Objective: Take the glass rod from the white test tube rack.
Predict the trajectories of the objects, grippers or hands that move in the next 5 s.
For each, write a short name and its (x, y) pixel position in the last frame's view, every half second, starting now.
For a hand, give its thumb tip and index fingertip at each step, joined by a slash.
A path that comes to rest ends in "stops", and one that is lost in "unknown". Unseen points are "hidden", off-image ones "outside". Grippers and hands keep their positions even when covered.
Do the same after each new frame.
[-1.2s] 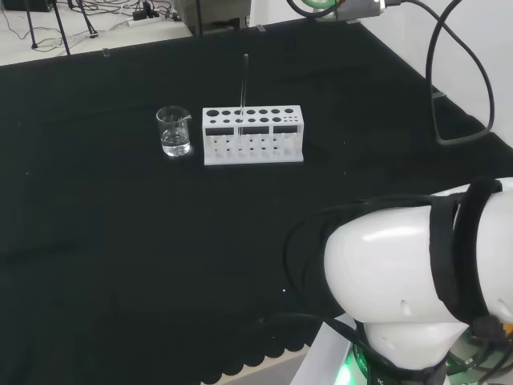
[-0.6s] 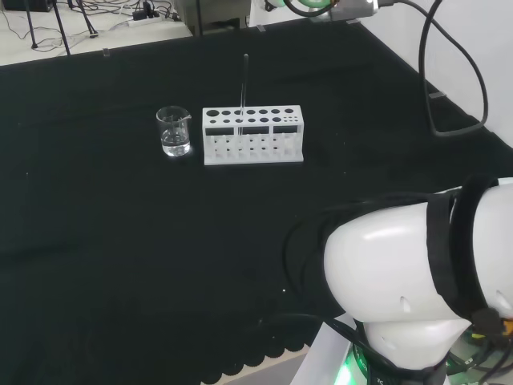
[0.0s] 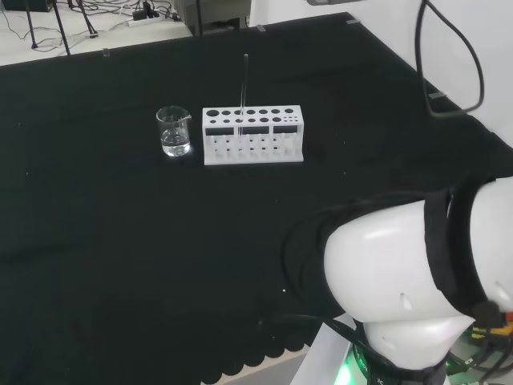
white robot hand: outside outside outside outside (232, 21)/(238, 4) (232, 34)/(234, 6) (236, 47)/(236, 13) (240, 56)/(240, 26) (241, 64)/(243, 40) (243, 71)/(244, 53) (241, 70)/(238, 59)

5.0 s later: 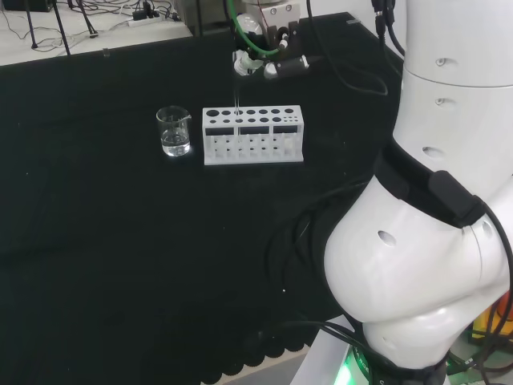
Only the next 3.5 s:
clear glass rod: (236, 103) (236, 103) (236, 103) (237, 102) (238, 99) (238, 80) (236, 56) (229, 51)
white robot hand: (241, 70)/(238, 59) (238, 73)/(233, 58) (234, 76)/(229, 56) (232, 75)/(228, 59) (233, 71)/(228, 60) (234, 51)/(228, 39) (231, 24)/(226, 11) (224, 14)/(224, 5)

